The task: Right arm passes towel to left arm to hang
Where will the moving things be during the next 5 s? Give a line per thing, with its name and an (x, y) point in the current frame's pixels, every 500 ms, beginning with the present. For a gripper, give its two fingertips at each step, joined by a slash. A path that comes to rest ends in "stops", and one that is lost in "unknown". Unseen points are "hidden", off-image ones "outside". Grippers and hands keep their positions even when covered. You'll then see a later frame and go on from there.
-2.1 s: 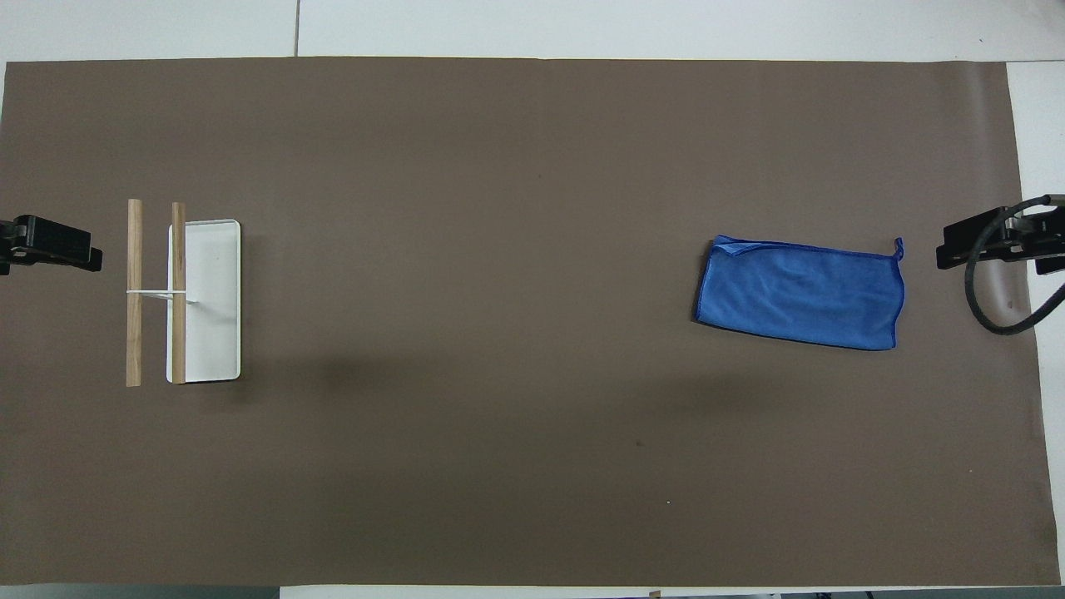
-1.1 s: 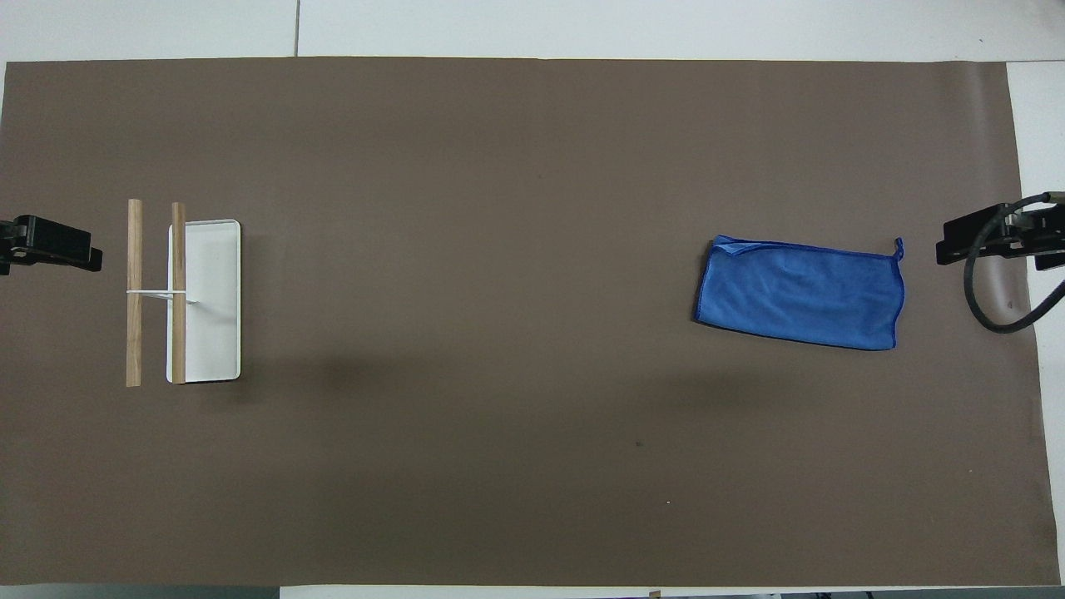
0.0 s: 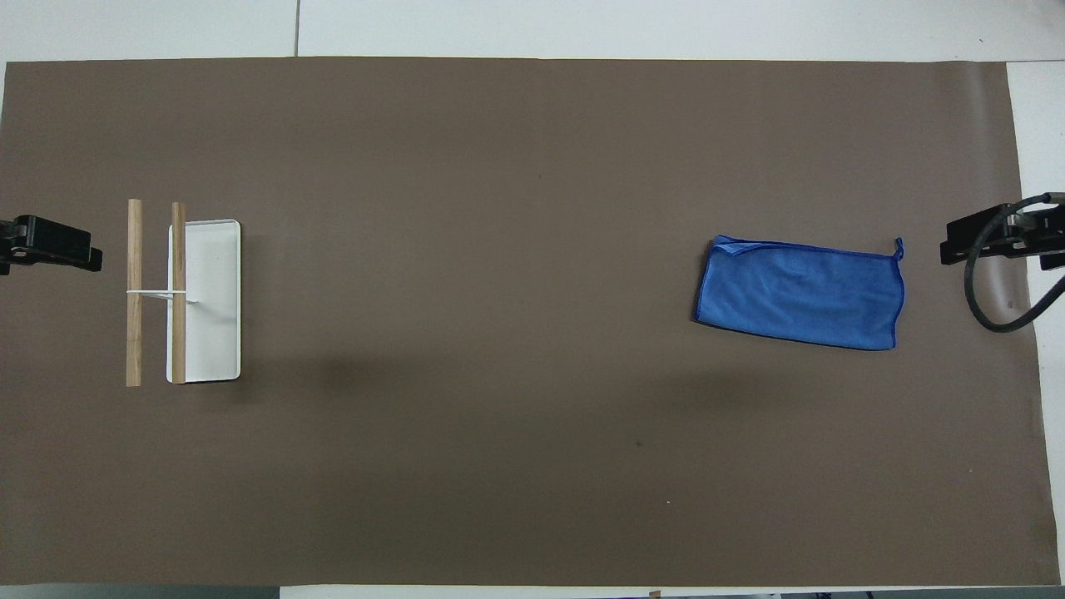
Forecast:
blue towel: (802, 293) (802, 293) (802, 293) (802, 293) (802, 293) (802, 293) (801, 293) (787, 284) (761, 268) (645, 243) (495, 234)
robot's left gripper: (95, 259)/(9, 263) (95, 259)/(9, 263) (95, 259)/(9, 263) (95, 259)/(9, 263) (95, 259)/(9, 263) (95, 259)/(10, 263) (93, 258)/(8, 262) (93, 257)/(7, 262) (93, 257)/(7, 261) (99, 258)/(14, 262) (138, 253)/(56, 262)
robot's right gripper: (1044, 257)/(950, 253) (1043, 258)/(948, 253) (1045, 258)/(951, 253) (1000, 264)/(915, 259) (901, 282)/(836, 280) (873, 286)/(813, 291) (859, 291)/(805, 295) (826, 290)/(821, 290) (796, 263)/(793, 263) (662, 225)/(660, 223) (509, 207)/(508, 204)

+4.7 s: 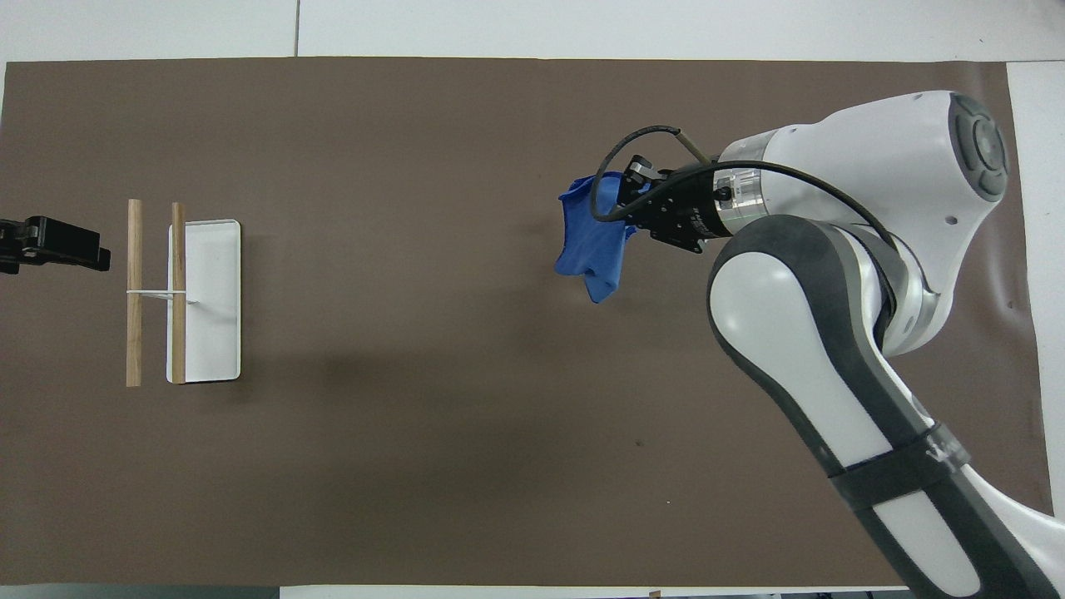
blue towel: (596, 233) (446, 234) (395, 228) (365, 228) (360, 230) (359, 229) (355, 226) (345, 226) (269, 204) (224, 228) (170, 227)
robot's left gripper: (103, 259)/(18, 262) (190, 248)/(113, 265) (304, 236)/(254, 288) (319, 212)/(303, 286) (345, 223)/(344, 296) (355, 236)/(357, 276) (343, 238)/(343, 240) (302, 208)/(303, 210) (252, 192)/(252, 194) (164, 189)/(164, 191) (68, 204)/(69, 206)
robot's right gripper: (612, 216)/(610, 214) (465, 206)/(464, 203) (401, 191)/(401, 187) (376, 202)/(376, 198) (376, 201)/(376, 197) (378, 197)/(379, 193) (376, 199)/(377, 195) (379, 206)/(379, 186) (497, 223)/(467, 159) (670, 220)/(622, 180) (841, 246)/(769, 231)

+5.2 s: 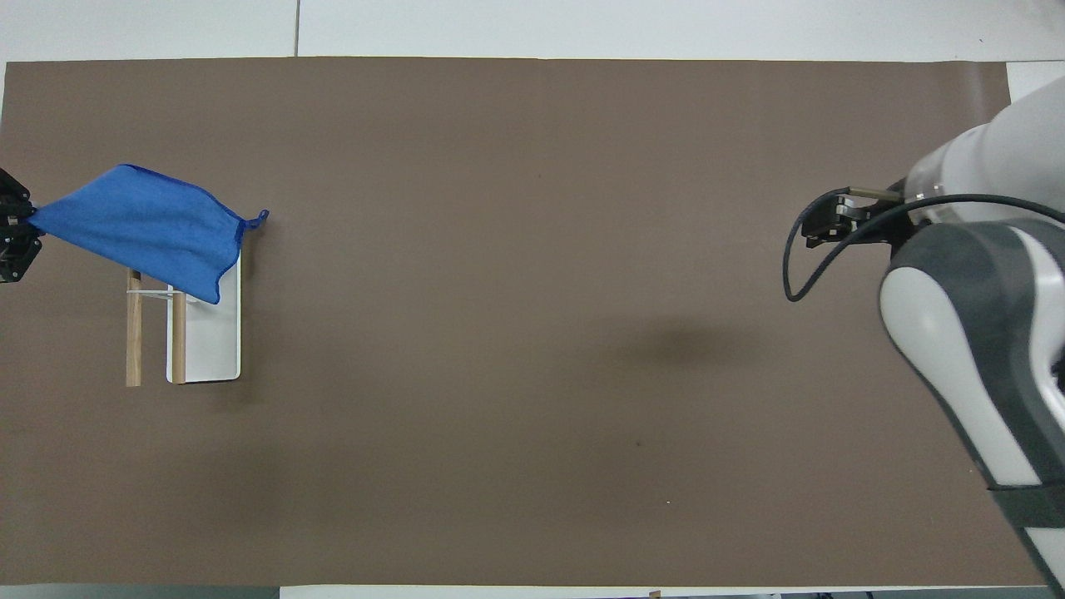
blue towel: (153, 226) (145, 241) (145, 243) (149, 246) (170, 241) stops
robot's left gripper: (54, 215)/(54, 217) (30, 250)/(31, 252) (30, 258)/(30, 260) (50, 278)/(50, 281) (41, 266)/(55, 305) (19, 174)/(36, 252) (101, 150)/(75, 222) (82, 175)/(14, 225) (66, 229)/outside (71, 265)/outside (75, 294)/outside
robot's right gripper: (896, 252)/(817, 238) outside/(983, 252) outside/(967, 258) outside/(972, 256) (1063, 262)/(962, 255) stops

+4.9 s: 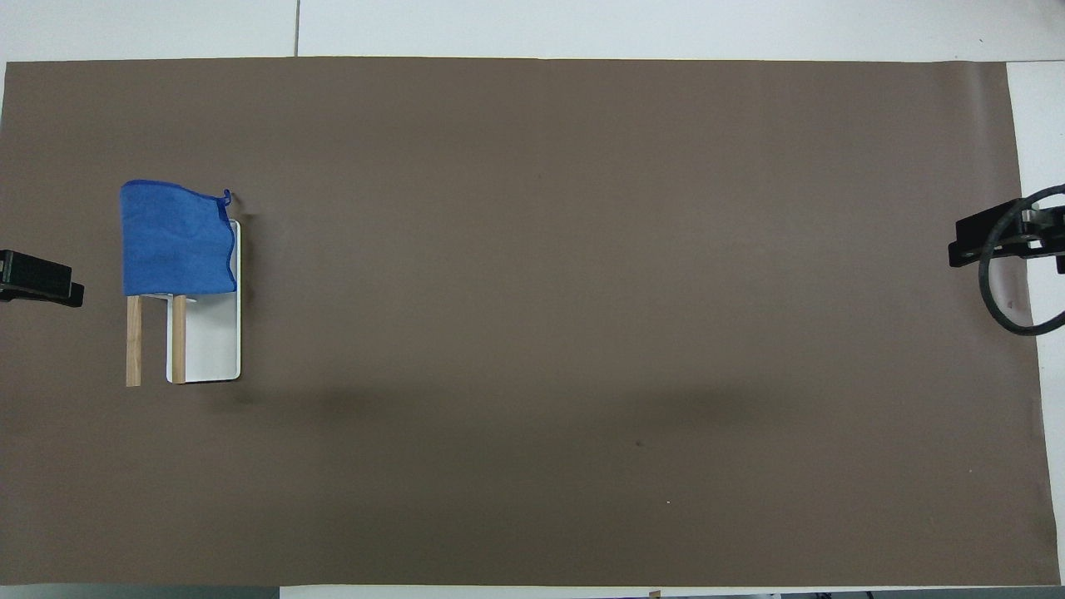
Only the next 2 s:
robot's left gripper: (75, 295)/outside (76, 290)/outside (75, 287)/outside (70, 272)/outside (70, 272)/outside

